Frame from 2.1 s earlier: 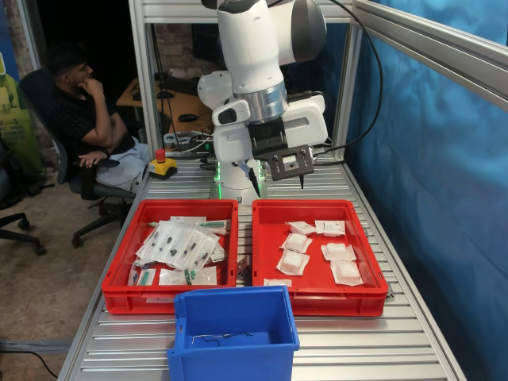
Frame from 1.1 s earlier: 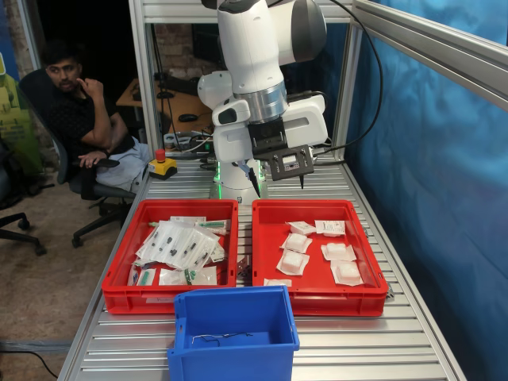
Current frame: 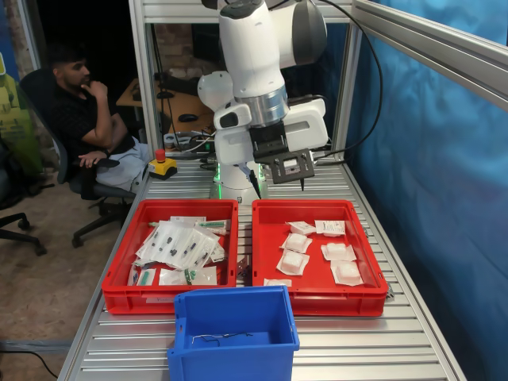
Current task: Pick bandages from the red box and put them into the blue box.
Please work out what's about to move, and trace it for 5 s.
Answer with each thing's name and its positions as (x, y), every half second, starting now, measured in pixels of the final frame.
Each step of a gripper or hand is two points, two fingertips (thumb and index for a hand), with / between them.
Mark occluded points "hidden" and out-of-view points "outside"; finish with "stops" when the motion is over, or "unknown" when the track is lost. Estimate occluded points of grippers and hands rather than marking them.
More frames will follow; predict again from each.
hand on the left: (86, 90)/(82, 85) (84, 87)/(80, 82) (83, 87)/(79, 82) (82, 88)/(79, 83) (79, 89)/(77, 82) (82, 87)/(79, 78) (82, 87)/(79, 79) (82, 87)/(79, 79) (76, 85)/(75, 79) (75, 87)/(71, 81) (75, 87)/(70, 81)
gripper: (259, 190)/(299, 183) (263, 197)/(302, 192) (271, 217)/(308, 212) (269, 227)/(304, 223) (268, 234)/(303, 230) (266, 245)/(299, 242) (261, 249)/(295, 245) (276, 248)/(308, 243) (291, 246)/(321, 240) (300, 244)/(330, 238) (301, 243)/(330, 237)

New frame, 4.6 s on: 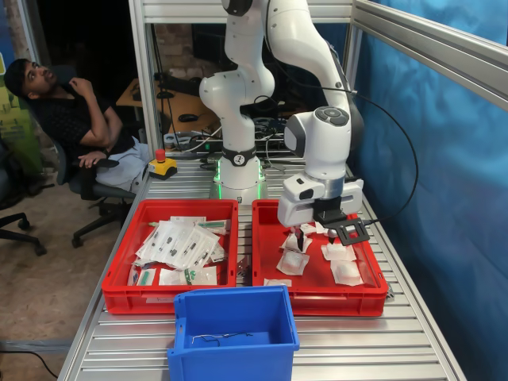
gripper: (302, 244)/(331, 237) (301, 243)/(329, 237) (304, 243)/(331, 236) (307, 243)/(333, 236) (304, 243)/(330, 235) (313, 241)/(337, 233) (314, 246)/(338, 237) (315, 249)/(338, 241) (320, 248)/(343, 239) stops

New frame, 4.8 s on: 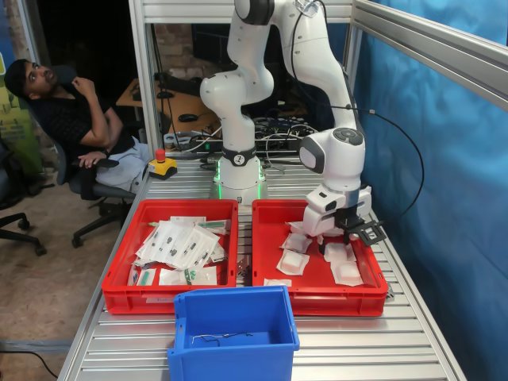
white bandage packet: (338, 252) (338, 252) (338, 252) (339, 253) (339, 253) (341, 254) (339, 253) (328, 246) (309, 235) (290, 224) (266, 219)
gripper: (324, 249)/(346, 239) (323, 250)/(345, 240) (324, 252)/(346, 242) (323, 254)/(346, 244) (329, 253)/(346, 246) (335, 252)/(343, 248) (337, 251)/(341, 249) (332, 243)/(337, 241) (317, 227)/(323, 226) (285, 219)/(292, 218) (254, 207)/(262, 207)

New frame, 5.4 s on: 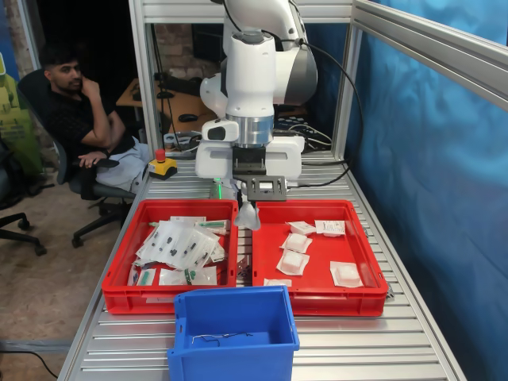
white bandage packet: (247, 216) (250, 247) (253, 279) (243, 297) (227, 308) (222, 314) (225, 321) (228, 331) (232, 341) stops
hand on the left: (83, 86)/(81, 77) (84, 88)/(82, 80) (85, 90)/(84, 82) (85, 90)/(84, 83) (85, 90)/(85, 84) (91, 92)/(91, 87) (88, 108)/(87, 107) (76, 133)/(72, 138) (63, 157)/(58, 169) outside (43, 148)/(52, 156)
hand on the right: (84, 156)/(79, 159) (84, 156)/(79, 159) (84, 156)/(79, 159) (84, 156)/(79, 159) (84, 156)/(79, 159) (86, 155)/(80, 160) outside outside outside (111, 155)/(117, 162) outside
gripper: (242, 211)/(250, 212) (247, 240)/(256, 241) (252, 271)/(261, 272) (242, 283)/(251, 284) (221, 294)/(230, 295) (219, 299)/(228, 301) (223, 299)/(232, 301) (219, 299)/(237, 301) (215, 292)/(248, 297) (229, 258)/(271, 261) (256, 225)/(299, 224)

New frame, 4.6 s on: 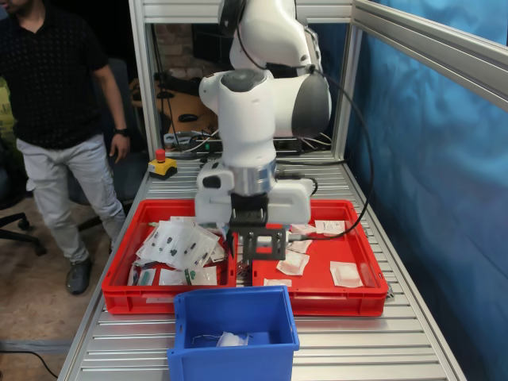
hand on the left: outside (43, 148)/(52, 156) (12, 145)/(19, 152) (7, 148)/(15, 156) (6, 149)/(14, 158) (5, 150)/(14, 159) (7, 151)/(15, 160) (17, 159)/(23, 167) (40, 176)/(40, 183) (56, 185)/(52, 192) (62, 182)/(58, 191)
hand on the right: (111, 155)/(117, 162) outside outside outside outside outside outside outside outside (117, 129)/(128, 131) (158, 116)/(167, 117)
gripper: (233, 250)/(275, 253) (258, 222)/(300, 220) (253, 218)/(293, 216) (246, 228)/(283, 226) (232, 230)/(269, 229) (248, 233)/(285, 230) (275, 234)/(311, 228) (271, 235)/(307, 228) (265, 236)/(301, 229) stops

